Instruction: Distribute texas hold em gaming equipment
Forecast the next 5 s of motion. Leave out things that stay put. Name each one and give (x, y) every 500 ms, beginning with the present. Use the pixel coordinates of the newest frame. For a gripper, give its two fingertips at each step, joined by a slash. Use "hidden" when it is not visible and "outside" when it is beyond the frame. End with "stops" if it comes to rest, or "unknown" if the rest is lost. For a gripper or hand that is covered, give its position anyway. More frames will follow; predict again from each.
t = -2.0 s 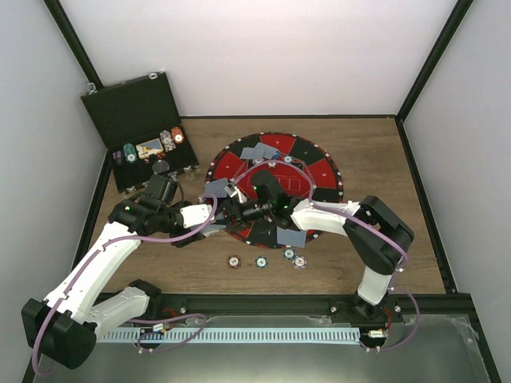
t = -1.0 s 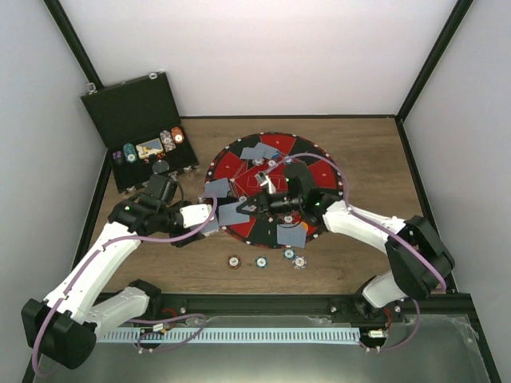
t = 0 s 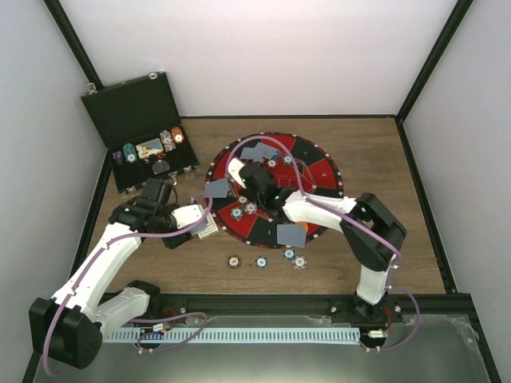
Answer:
blue-backed court card: (195, 223) (194, 224) (194, 224) (194, 224) (195, 221) (197, 221) (199, 221) (201, 221) (205, 220) (208, 221) (214, 220)
robot's left gripper: (185, 219)/(192, 237) (185, 219)/(192, 237) (186, 220)/(193, 237) (186, 218)/(193, 235) (188, 215)/(195, 233) (191, 215)/(197, 233) (192, 215)/(198, 233) stops
robot's right gripper: (249, 171)/(249, 171) (250, 183)/(252, 178) (247, 194)/(255, 177) (238, 179)/(261, 159) (237, 185)/(254, 185) (216, 213)/(226, 217) (203, 220)/(212, 224) (194, 222)/(202, 227) (203, 218)/(209, 222) (208, 218)/(211, 220) (215, 218)/(216, 218)

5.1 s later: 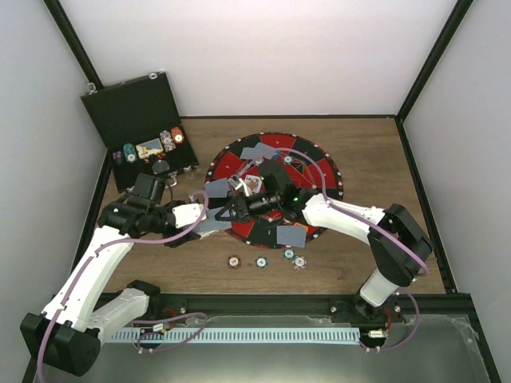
blue-backed court card: (216, 219) (234, 205) hidden hidden hidden hidden (264, 192) hidden hidden (264, 192) hidden
robot's right gripper: (217, 218)/(217, 218) (242, 192)/(242, 192) (265, 177)/(265, 177) (268, 185)/(268, 185) (260, 195)/(268, 187) (248, 200)/(267, 186) (228, 192)/(253, 189) (210, 212)/(227, 216) (200, 221)/(214, 226) (191, 222)/(203, 228) (204, 217)/(213, 222)

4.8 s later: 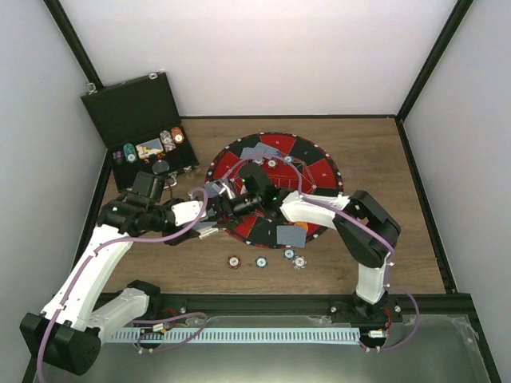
red hearts number card: (204, 219) (215, 214) (231, 200) (257, 159) hidden hidden hidden (271, 191) hidden hidden (271, 191)
robot's right gripper: (199, 219)/(208, 224) (211, 214)/(215, 216) (229, 206)/(229, 206) (263, 157)/(263, 157) (272, 177)/(272, 177) (270, 188)/(274, 183) (266, 202)/(280, 187) (239, 174)/(265, 165) (214, 203)/(231, 204) (204, 210)/(217, 214) (192, 223)/(205, 227)

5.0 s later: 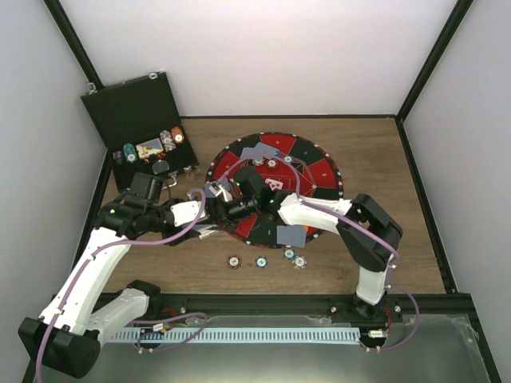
blue-backed playing card: (200, 220) (203, 219) (213, 213) (234, 197) (276, 179) (294, 176) (297, 177) stops
robot's right gripper: (192, 223)/(205, 228) (198, 218)/(209, 223) (211, 211)/(214, 212) (228, 199)/(228, 199) (285, 174)/(285, 174) (292, 177)/(292, 177) (297, 169)/(309, 175) (277, 157)/(298, 165) (211, 196)/(226, 200) (197, 215)/(209, 219) (194, 217)/(204, 221)

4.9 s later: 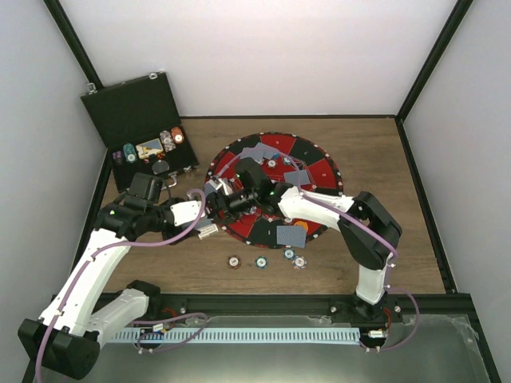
blue-backed card deck: (197, 221) (198, 222) (199, 223) (199, 223) (199, 223) (199, 223) (199, 223) (197, 225) (189, 236) (184, 244) (184, 247)
blue-backed playing card: (197, 221) (204, 219) (206, 218) (206, 218) (206, 218) (208, 217) (209, 216) (232, 201) (273, 186) (292, 185) (292, 187)
robot's left gripper: (194, 213)/(199, 232) (194, 214)/(199, 233) (194, 215)/(198, 234) (194, 215)/(199, 234) (194, 215)/(199, 234) (194, 216)/(198, 234) (193, 216)/(198, 235) (192, 215)/(197, 234) (179, 228)/(184, 245) (179, 238)/(184, 254) (180, 236)/(186, 261)
robot's right gripper: (194, 218)/(204, 222) (208, 217)/(214, 220) (216, 215)/(218, 216) (221, 216)/(221, 216) (214, 215)/(223, 221) (209, 220)/(216, 224) (217, 216)/(217, 216) (231, 208)/(231, 208) (291, 182)/(291, 182) (298, 184)/(298, 184) (298, 182)/(310, 189)

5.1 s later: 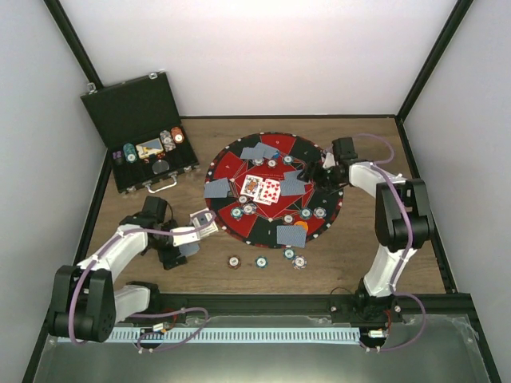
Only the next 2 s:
robot's left gripper: (180, 235)/(186, 262) (182, 202)/(195, 228) (171, 178)/(197, 187) (156, 176)/(185, 180) (142, 176)/(171, 174)
robot's right gripper: (298, 178)/(314, 187) (311, 165)/(335, 175) (343, 196)/(371, 205) (350, 182)/(379, 190) (341, 176)/(370, 180)

